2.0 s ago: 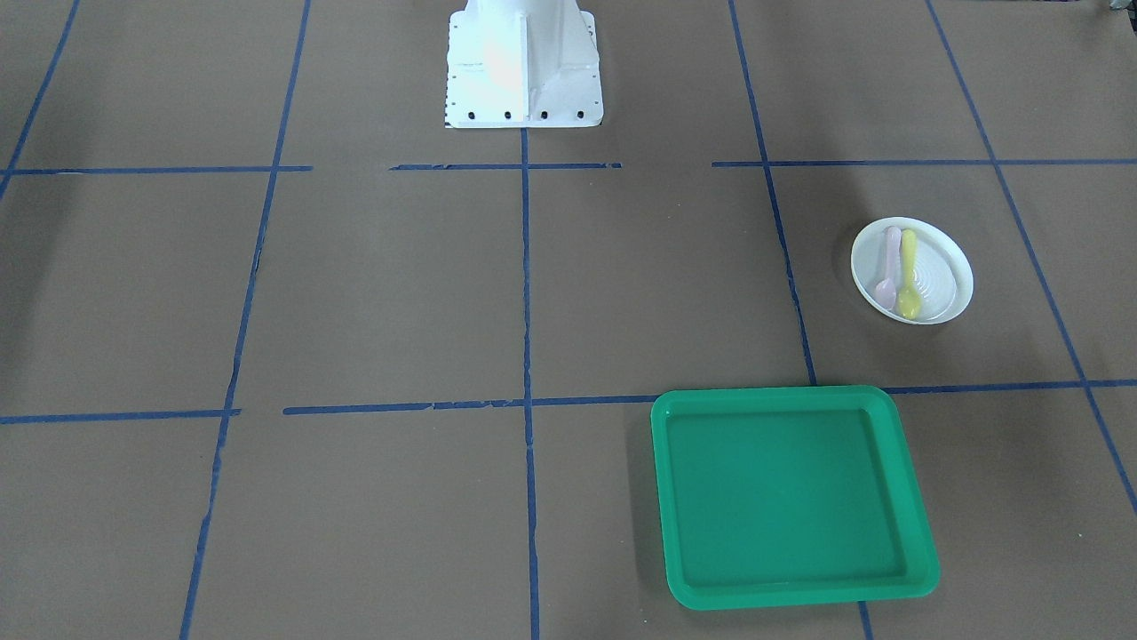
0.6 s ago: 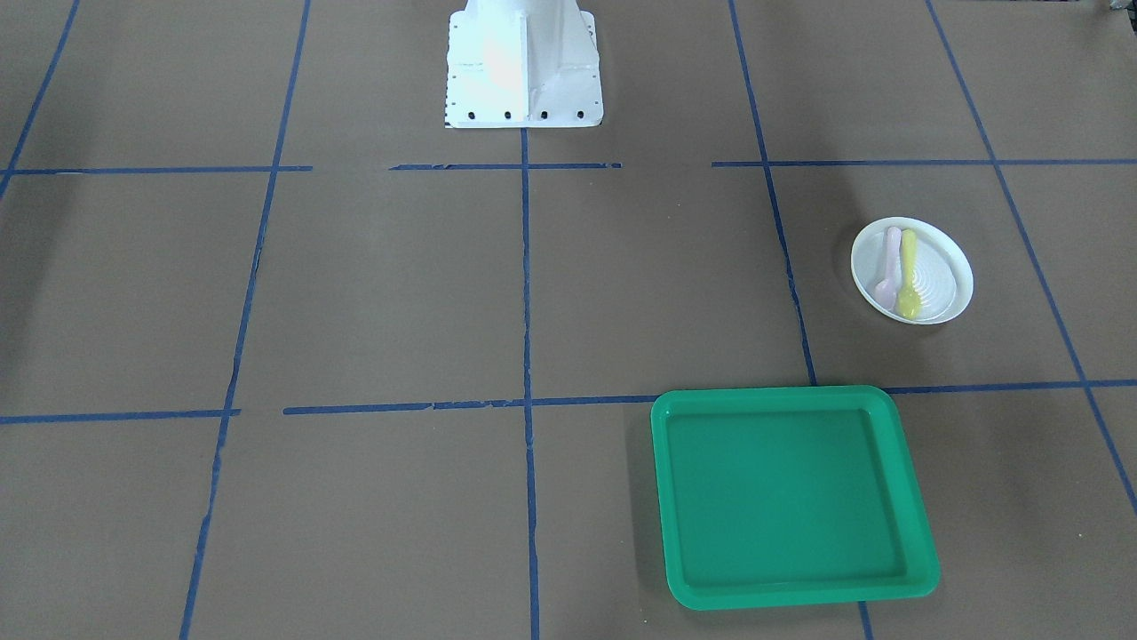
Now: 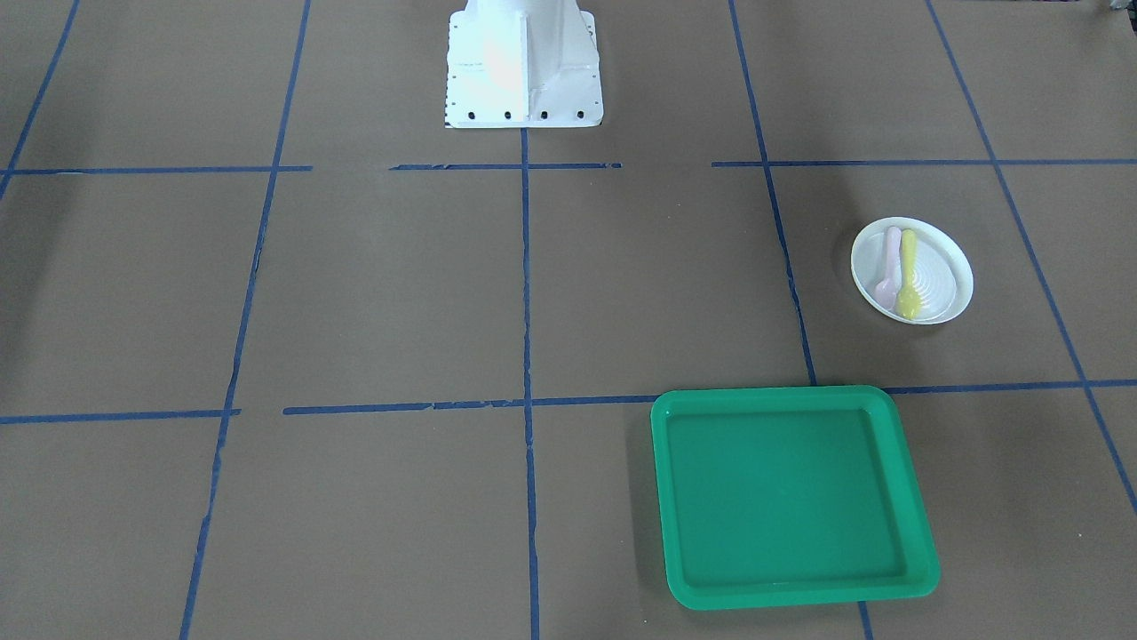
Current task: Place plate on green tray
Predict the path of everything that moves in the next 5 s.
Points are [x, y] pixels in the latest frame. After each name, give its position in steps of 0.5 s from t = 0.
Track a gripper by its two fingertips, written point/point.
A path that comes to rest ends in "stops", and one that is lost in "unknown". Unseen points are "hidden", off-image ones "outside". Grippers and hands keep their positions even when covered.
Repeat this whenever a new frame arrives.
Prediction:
pink plastic spoon: [888, 268] [888, 268] [888, 268] [888, 268] [888, 268] [888, 268] [888, 268] [881, 262] [883, 261] [889, 262] [881, 297]
robot's left gripper: outside outside/[1121, 278] [1057, 318]/[996, 308] [1025, 322]/[964, 311] [1019, 308]/[959, 293] [998, 286]/[943, 269] [983, 286]/[938, 271] [965, 279]/[951, 275] [955, 269]/[954, 269] [973, 265]/[971, 264] [982, 280]/[980, 280]

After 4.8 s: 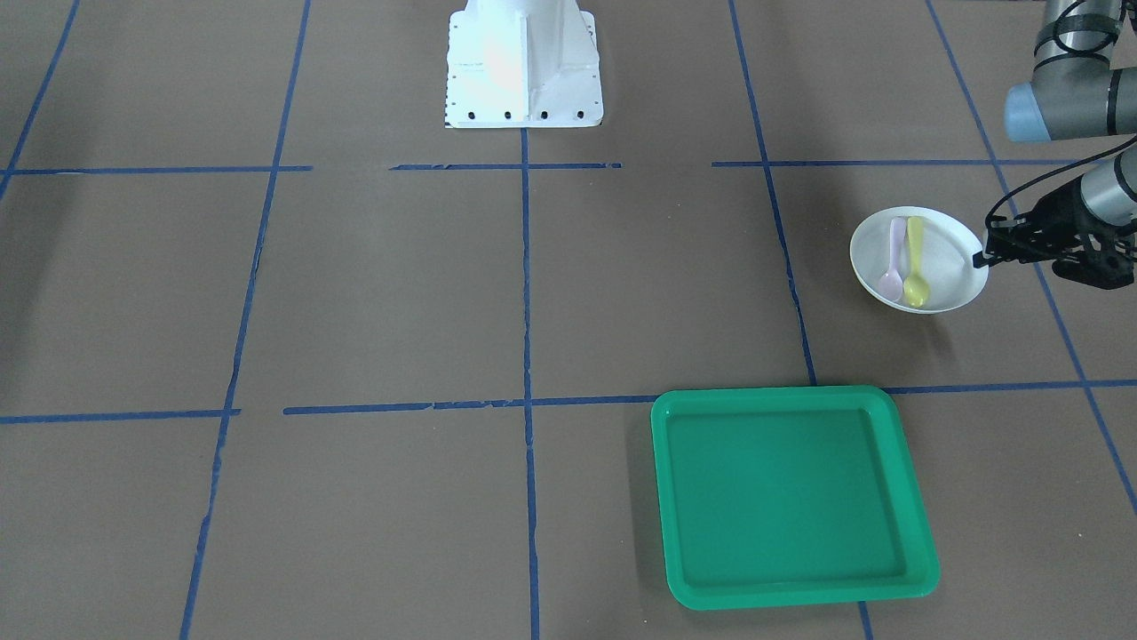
white plate: [918, 260] [897, 326] [876, 392] [852, 435] [825, 452] [798, 468] [782, 478] stops
pink plastic spoon: [892, 263] [870, 332] [848, 400] [824, 444] [799, 461] [774, 479] [759, 489] stops
yellow plastic spoon: [915, 267] [894, 333] [873, 400] [849, 442] [824, 458] [799, 474] [784, 484] stops
robot's left gripper: [984, 265]/[982, 265] [970, 316]/[968, 316] [943, 385]/[942, 385] [925, 440]/[924, 440] [890, 459]/[889, 459] [855, 457]/[853, 457] [879, 463]/[856, 465] [1015, 449]/[957, 448] outside/[1078, 352] outside outside

